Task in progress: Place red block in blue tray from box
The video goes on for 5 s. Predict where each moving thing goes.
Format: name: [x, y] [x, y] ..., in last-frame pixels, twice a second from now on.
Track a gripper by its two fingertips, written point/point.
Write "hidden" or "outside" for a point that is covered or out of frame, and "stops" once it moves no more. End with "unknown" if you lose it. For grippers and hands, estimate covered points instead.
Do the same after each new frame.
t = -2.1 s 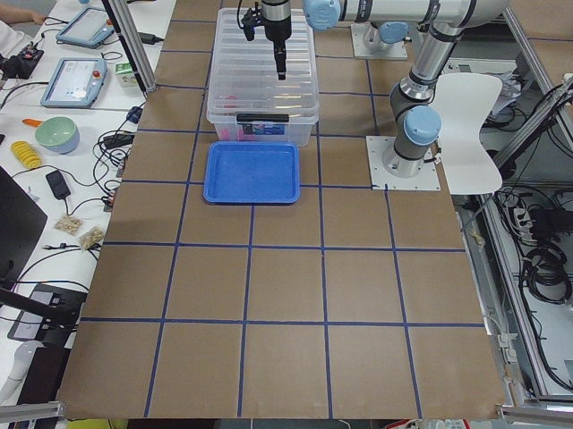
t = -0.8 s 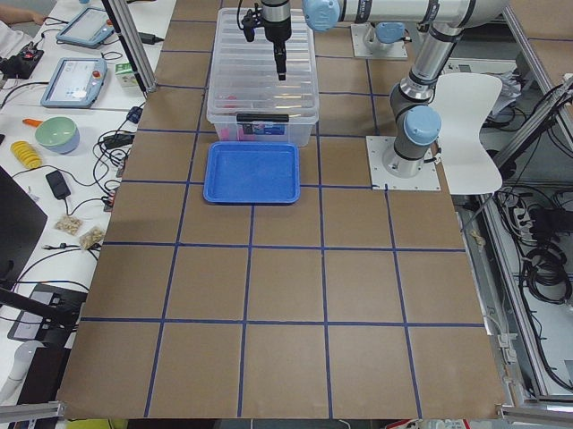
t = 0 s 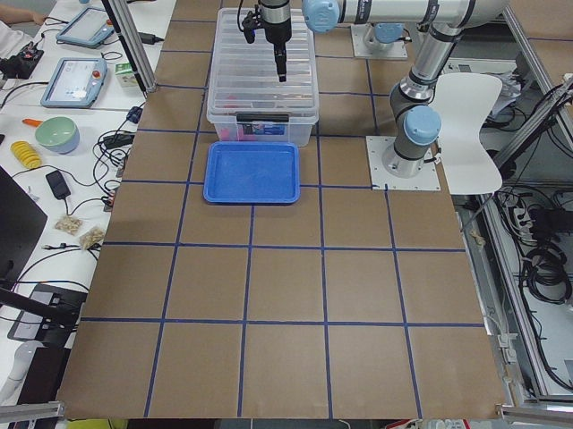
clear plastic box lid: [264, 58] [264, 53] [265, 47] [265, 41] [266, 34] [266, 27] [266, 22] stops
robot's left gripper: [283, 82]/[282, 64] [283, 82]/[282, 64] [283, 82]/[282, 64] [281, 82]/[280, 65] [274, 85]/[273, 67] [271, 89]/[270, 71] [270, 97]/[270, 79] [271, 103]/[271, 88] [268, 114]/[268, 100] [264, 123]/[264, 111] [262, 127]/[261, 115]
robot's right gripper: [264, 15]/[265, 4] [262, 17]/[263, 6] [260, 10]/outside [260, 4]/outside outside outside outside outside outside outside outside

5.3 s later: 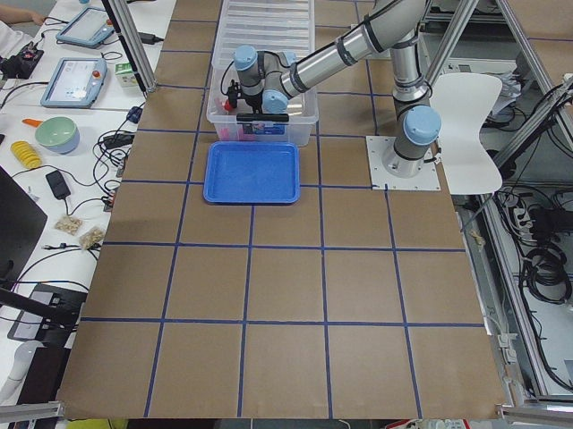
clear plastic box lid: [266, 21] [266, 21] [266, 21] [266, 21] [266, 21] [266, 21] [266, 21] [266, 21] [266, 21] [266, 24] [265, 34]
red block: hidden hidden [247, 109] [240, 97] [239, 115] [243, 144] [248, 163] [250, 168] [251, 172] stops
robot's left gripper: [262, 128]/[261, 116] [261, 125]/[260, 119] [252, 111]/[251, 105] [246, 94]/[246, 88] [244, 121]/[244, 114] [246, 154]/[247, 146] [253, 170]/[254, 162] [256, 176]/[256, 169] [257, 179]/[257, 172] [256, 180]/[257, 172] [253, 182]/[255, 167]

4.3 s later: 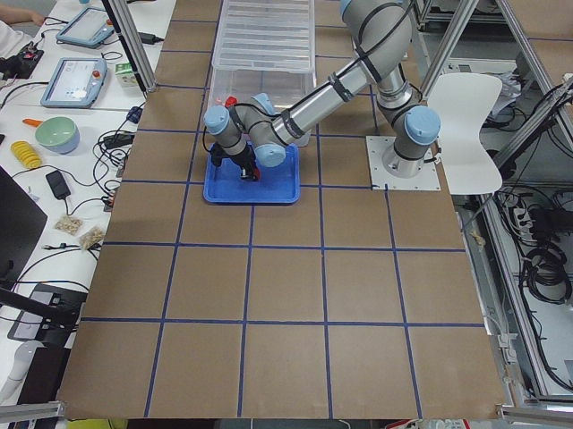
clear plastic box lid: [266, 21] [265, 30] [265, 39] [264, 49] [264, 53] [264, 58] stops
robot's left gripper: [256, 180]/[257, 172] [255, 182]/[256, 170] [247, 177]/[249, 157] [242, 149]/[244, 129] [256, 96]/[258, 77] [270, 77]/[273, 59] [277, 79]/[280, 61] stops
robot's right gripper: outside outside outside [265, 6]/outside [264, 8]/outside [264, 10]/outside outside outside outside stops

